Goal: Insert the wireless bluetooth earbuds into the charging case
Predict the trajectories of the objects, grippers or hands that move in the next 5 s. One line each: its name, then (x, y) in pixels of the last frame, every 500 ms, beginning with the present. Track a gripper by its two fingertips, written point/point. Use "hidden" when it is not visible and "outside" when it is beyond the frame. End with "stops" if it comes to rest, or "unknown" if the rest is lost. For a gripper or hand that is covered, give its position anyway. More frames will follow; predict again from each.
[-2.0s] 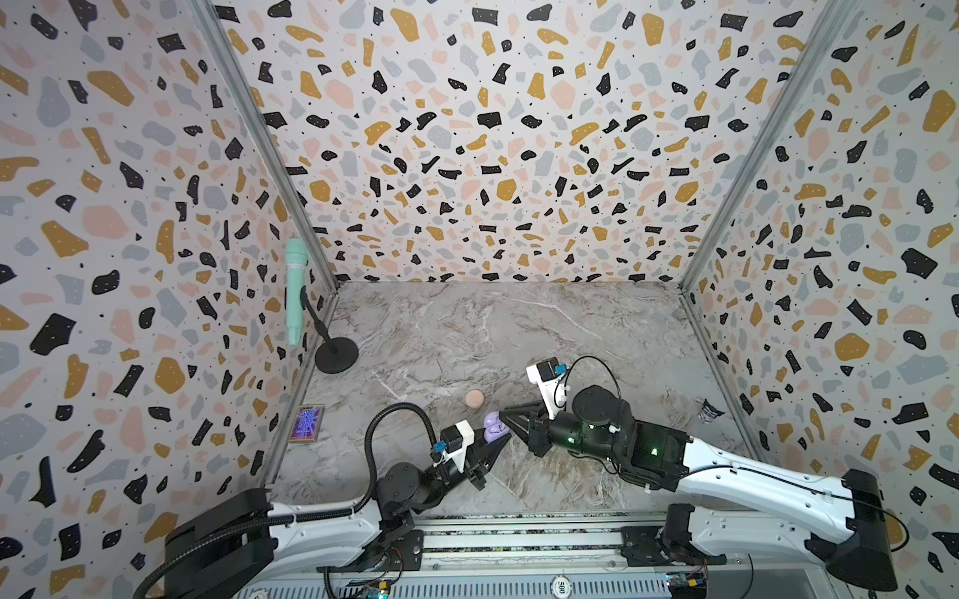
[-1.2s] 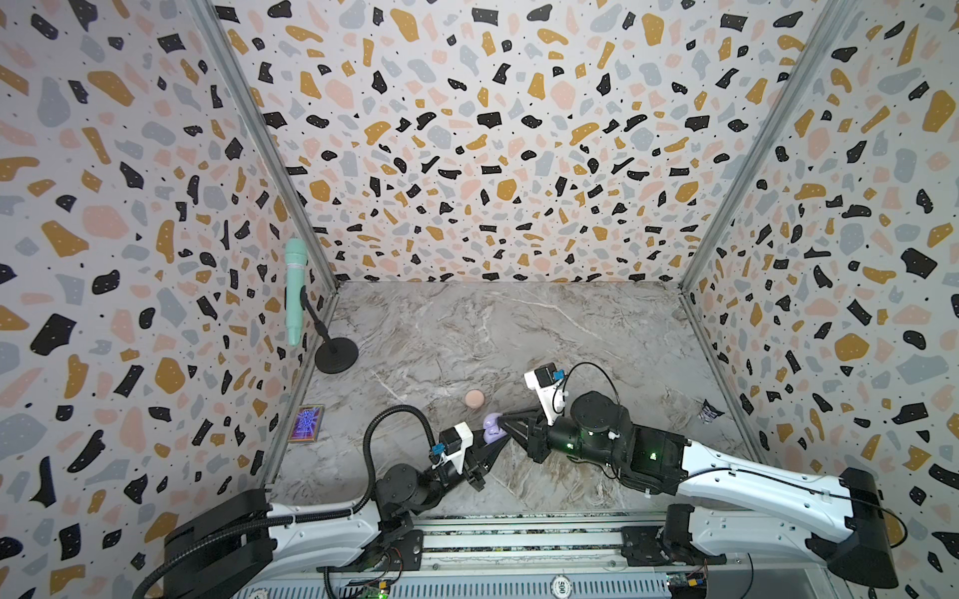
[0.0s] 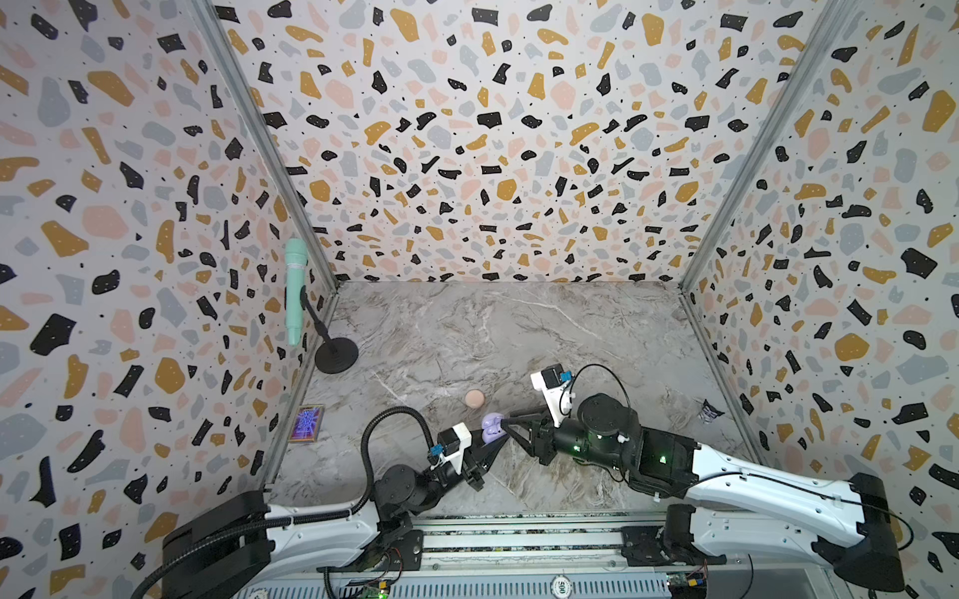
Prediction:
purple charging case: (493, 427) (502, 422) (501, 416) (501, 432) (503, 438) (505, 441) stops
first purple earbud: (494, 431) (505, 425) (503, 419) (503, 435) (506, 441) (508, 444) stops
left gripper: (484, 434)/(506, 437) (490, 427)/(515, 431) (489, 419)/(512, 425) (491, 431)/(510, 441) (494, 437)/(512, 447) (496, 439)/(514, 450) stops
right gripper: (502, 418)/(502, 427) (532, 395)/(530, 401) (556, 404)/(553, 410) (547, 432)/(545, 443) (544, 433)/(543, 443) (540, 434)/(539, 445) (536, 434)/(535, 445) (534, 435)/(532, 446) stops

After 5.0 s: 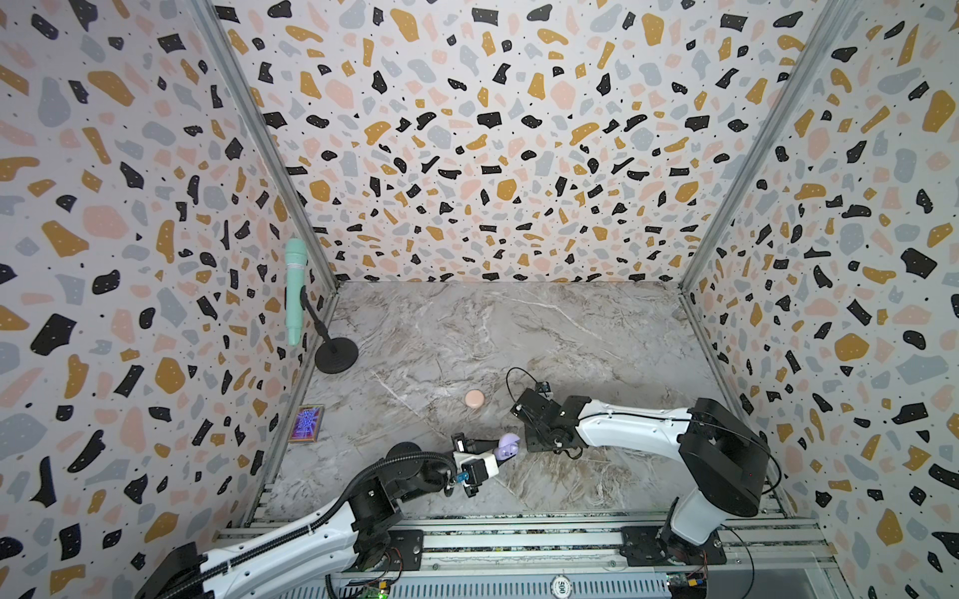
right gripper: (529, 439)/(527, 449) (523, 442)/(524, 454) (515, 443)/(520, 457) (512, 445)/(518, 458) (511, 445)/(517, 458) (511, 446)/(517, 460) (511, 446)/(517, 460) (526, 442)/(526, 452) stops

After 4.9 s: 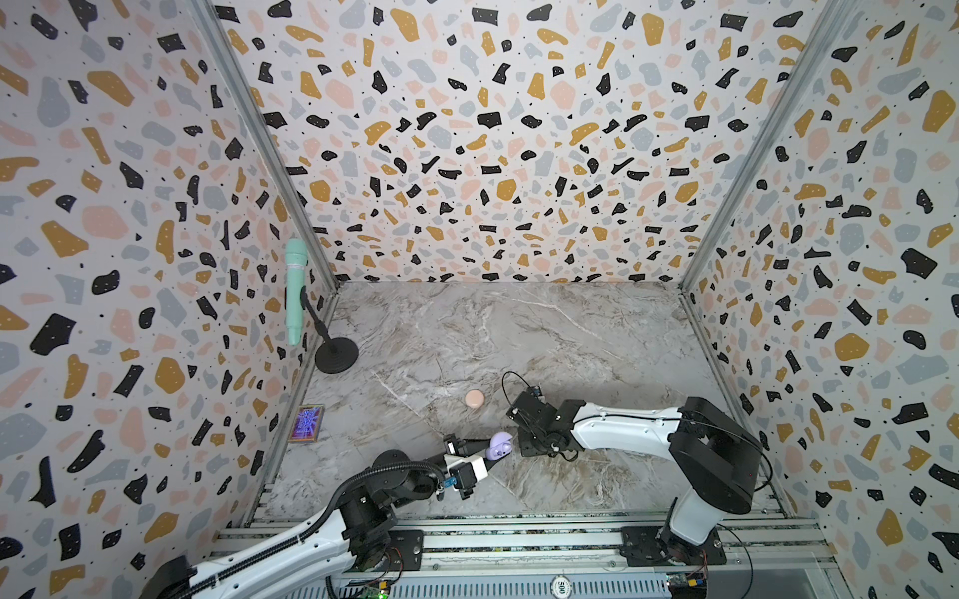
right gripper: (523, 445)/(523, 454) (529, 444)/(529, 452) (534, 443)/(534, 450) (536, 442)/(536, 449) (537, 437)/(537, 444) (536, 424)/(537, 430) (529, 411)/(528, 417) (519, 409)/(518, 415) (510, 413)/(510, 419) (502, 416)/(501, 422) (499, 417)/(497, 423)

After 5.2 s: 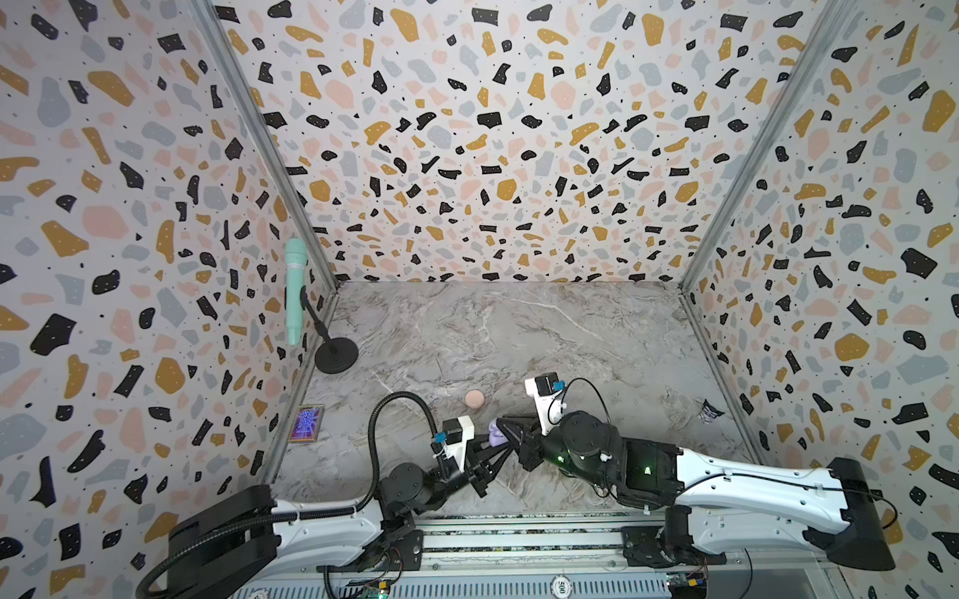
second purple earbud: (496, 424) (496, 424) (495, 424) (495, 424) (496, 426) (495, 433) (495, 441) (496, 446) stops
right gripper: (498, 418)/(496, 424) (498, 418)/(496, 424) (496, 416)/(495, 422) (497, 415)/(495, 421) (499, 416)/(498, 422) (504, 413)/(498, 421) (505, 403)/(492, 415) (502, 407)/(490, 419) (502, 425)/(496, 435) (501, 436)/(498, 445) (501, 436)/(498, 444)

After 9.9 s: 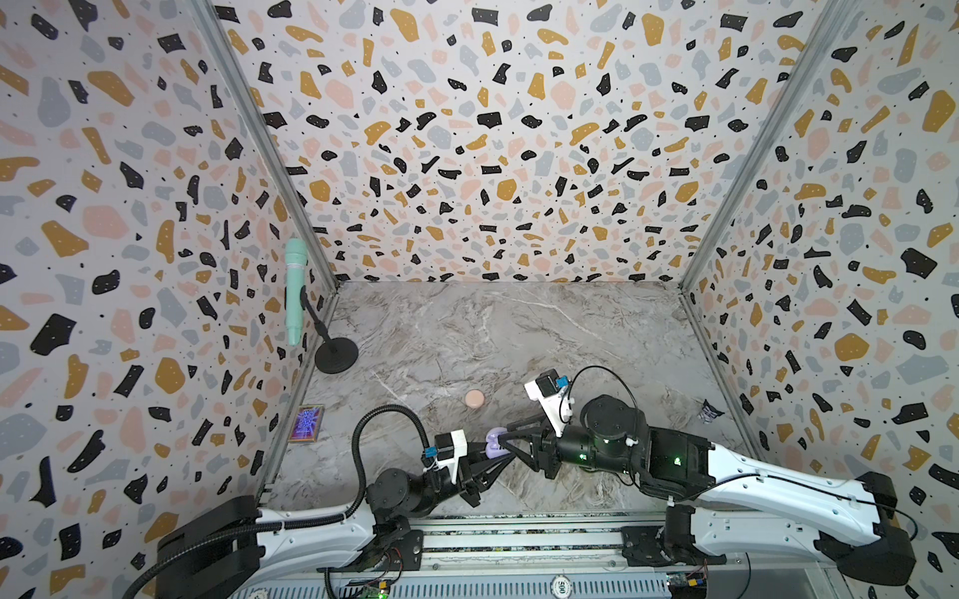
purple charging case: (496, 443) (500, 450) (501, 448) (501, 445) (501, 446) (501, 447) (505, 453) (508, 451) (517, 438) (527, 422) hidden
left gripper: (485, 448)/(511, 457) (488, 452)/(512, 461) (489, 451)/(512, 460) (489, 451)/(511, 460) (489, 452)/(512, 461) (489, 452)/(513, 462) (492, 456)/(517, 466) (495, 453)/(520, 461) (506, 439)/(527, 446) (518, 425)/(535, 431) (517, 436)/(532, 443)
right gripper: (506, 427)/(499, 440) (500, 427)/(491, 443) (500, 438)/(490, 455) (501, 447)/(490, 464) (501, 444)/(491, 462) (502, 441)/(492, 460) (507, 435)/(496, 462) (539, 414)/(529, 442) (562, 399)/(555, 417) (571, 393)/(569, 399) (568, 394)/(566, 400)

